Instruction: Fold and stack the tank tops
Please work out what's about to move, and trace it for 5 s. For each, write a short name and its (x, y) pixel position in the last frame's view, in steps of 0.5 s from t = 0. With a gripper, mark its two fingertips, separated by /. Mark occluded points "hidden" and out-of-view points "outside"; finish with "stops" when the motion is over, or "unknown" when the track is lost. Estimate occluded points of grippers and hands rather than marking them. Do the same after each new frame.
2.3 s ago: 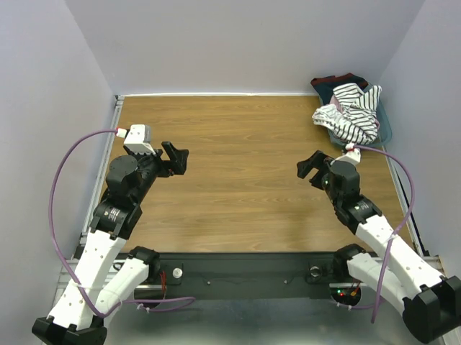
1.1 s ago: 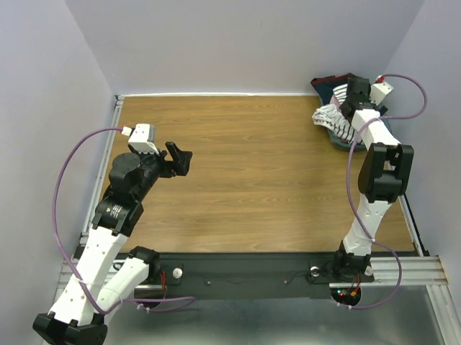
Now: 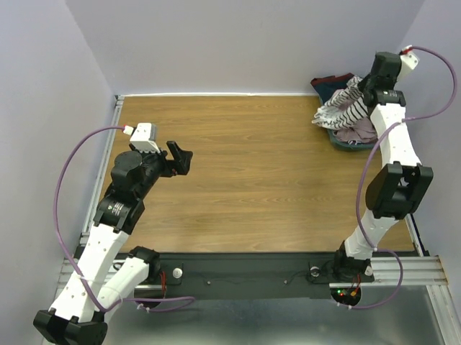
black-and-white striped tank top: (345, 105) (293, 158) (258, 201) (258, 201) (246, 182) (234, 164) (231, 161) stops
robot's left gripper: (167, 152)/(191, 153) (160, 154)/(184, 148) (183, 189)/(197, 182) (198, 210)/(215, 202) (206, 164)/(206, 164) (202, 114)/(215, 107) (193, 146)/(204, 140) (199, 175)/(209, 169) (201, 172)/(210, 168) (207, 175)/(215, 171) (213, 173)/(219, 171)
robot's right gripper: (367, 83)/(367, 83) (247, 149)/(248, 149) (272, 178)/(289, 182) (274, 191)/(286, 193) (271, 196)/(285, 198) (271, 178)/(277, 179) (253, 191)/(260, 191) (246, 187)/(256, 186) (253, 188)/(255, 187) (261, 176)/(262, 176) (269, 176)/(269, 176)

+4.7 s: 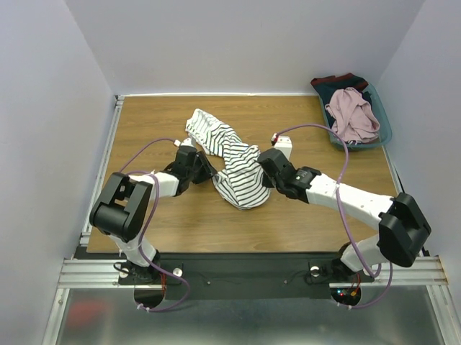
black-and-white striped tank top: (233, 161) (233, 160) (230, 144) (223, 113) (236, 137) (241, 108) (240, 93) (245, 161) stops
robot's left gripper: (209, 175)/(217, 172) (217, 172)/(217, 172) (189, 138)/(189, 137) (125, 54)/(126, 53) (156, 60)/(157, 59) (184, 29)/(184, 29) (179, 97)/(180, 97) (198, 197)/(199, 196) (188, 193)/(195, 187) (186, 138)/(193, 133) (188, 134)/(197, 130)
robot's right gripper: (266, 176)/(267, 176) (270, 175)/(270, 175) (290, 136)/(290, 136) (326, 57)/(326, 57) (310, 55)/(310, 55) (303, 41)/(303, 41) (305, 102)/(305, 102) (299, 195)/(303, 198) (301, 184)/(309, 191) (243, 192)/(254, 192) (197, 204)/(205, 202)

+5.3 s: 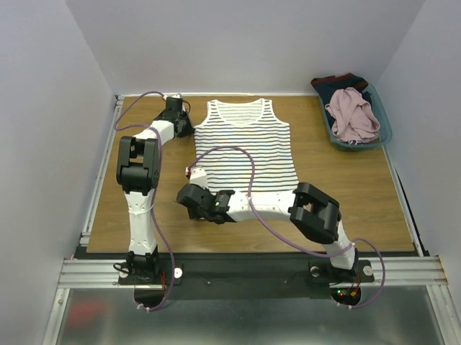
black-and-white striped tank top: (245, 163) (245, 163) (247, 164) (252, 171) (253, 172) (253, 172) (253, 172) (253, 173) (252, 173) (245, 176) (241, 177)
robot's left gripper: (191, 133)/(194, 132) (192, 133)/(193, 132) (192, 134)/(192, 134) (188, 145)/(188, 144) (182, 155)/(191, 150) (189, 156)/(194, 153) (191, 154)/(192, 153) (191, 153)/(192, 153) (191, 152)/(192, 152) (186, 150)/(187, 150) (179, 148)/(179, 148)
robot's right gripper: (191, 209)/(199, 206) (187, 216)/(195, 213) (199, 217)/(199, 217) (220, 240)/(220, 240) (214, 242)/(219, 240) (206, 239)/(211, 236) (212, 242)/(217, 239) (211, 243)/(216, 240) (212, 242)/(212, 242) (206, 240)/(206, 240) (195, 240)/(195, 240)

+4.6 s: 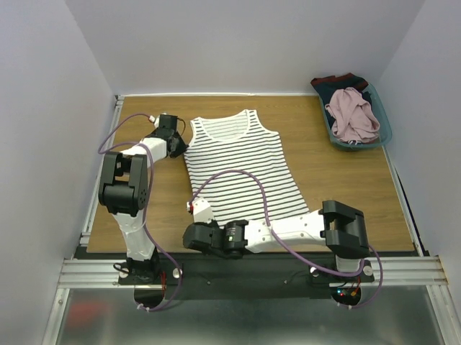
black-and-white striped tank top: (243, 176) (240, 177) (243, 177) (245, 178) (246, 178) (248, 178) (248, 178) (244, 178) (234, 179) stops
robot's left gripper: (183, 151)/(184, 151) (181, 145)/(182, 144) (203, 138)/(203, 138) (212, 143)/(213, 143) (216, 141)/(216, 141) (218, 144)/(219, 143) (216, 137)/(226, 133) (219, 140)/(220, 140) (215, 144)/(216, 144) (208, 136)/(216, 133) (222, 131)/(230, 128)
robot's right gripper: (204, 240)/(204, 240) (196, 239)/(196, 239) (219, 233)/(219, 233) (234, 236)/(234, 236) (236, 234)/(236, 234) (240, 235)/(240, 235) (242, 231)/(251, 230) (231, 229)/(235, 228) (204, 231)/(210, 228) (199, 226)/(211, 222) (256, 150)/(267, 153)

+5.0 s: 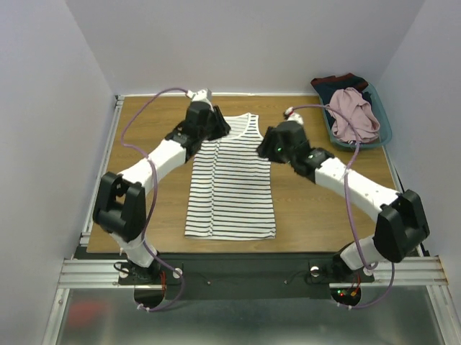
robot's left gripper: (223, 131)/(231, 129) (266, 209)/(272, 211) (274, 230)/(283, 234) (274, 230)/(283, 234) (273, 234)/(281, 237) (277, 236)/(277, 236) (271, 239)/(271, 239) (270, 240)/(276, 242) (269, 237)/(281, 242) (270, 239)/(279, 242) (274, 240)/(274, 240)
robot's right gripper: (256, 150)/(267, 152) (272, 135)/(280, 138) (272, 137)/(279, 139) (272, 139)/(279, 141) (272, 143)/(279, 145) (272, 143)/(279, 145) (270, 149)/(279, 152) (271, 147)/(276, 149) (269, 147)/(274, 148) stops

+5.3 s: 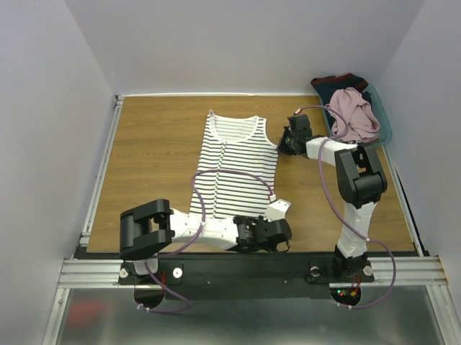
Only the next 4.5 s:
black-and-white striped tank top: (234, 180) (247, 182) (254, 183) (251, 180) (248, 179) (246, 178) stops
robot's left gripper: (275, 242)/(275, 242) (280, 248)/(280, 248) (273, 243)/(273, 243) (257, 239)/(257, 239) (243, 236)/(243, 236) (235, 235)/(235, 235) (235, 235)/(235, 235) (224, 226)/(237, 224) (208, 183)/(218, 180) (210, 188)/(219, 186)
robot's right gripper: (279, 149)/(279, 149) (301, 157)/(301, 157) (304, 153)/(304, 153) (281, 142)/(281, 142) (270, 139)/(270, 139) (264, 137)/(264, 137) (262, 140)/(263, 140) (258, 133)/(271, 137) (270, 143)/(280, 146) (269, 137)/(278, 139)

